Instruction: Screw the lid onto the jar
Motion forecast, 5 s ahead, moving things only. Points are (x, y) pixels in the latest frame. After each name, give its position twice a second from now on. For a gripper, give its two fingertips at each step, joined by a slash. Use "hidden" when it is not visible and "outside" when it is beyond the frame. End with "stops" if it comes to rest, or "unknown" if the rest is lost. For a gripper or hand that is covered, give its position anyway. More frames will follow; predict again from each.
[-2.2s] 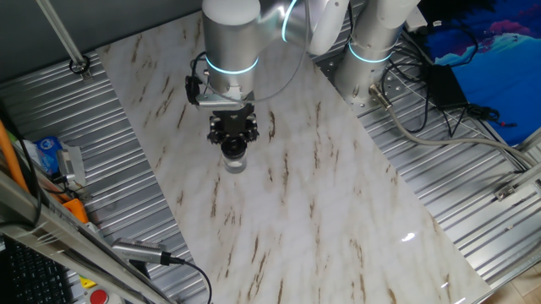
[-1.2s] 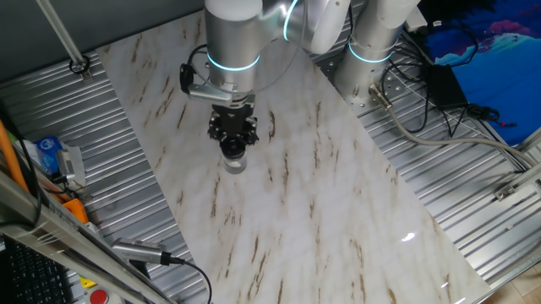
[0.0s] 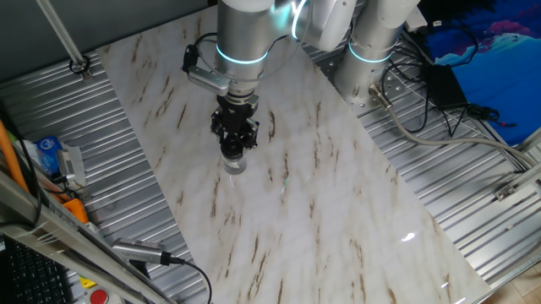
gripper: (244, 152)/(224, 143) (243, 152)/(224, 142) (243, 152)/(224, 141) (243, 152)/(224, 141) (243, 152)/(224, 142) (246, 154)/(222, 143) (246, 153)/(220, 142) (250, 151)/(217, 139) (252, 146)/(217, 136) (254, 141)/(218, 132) (255, 137)/(218, 129)

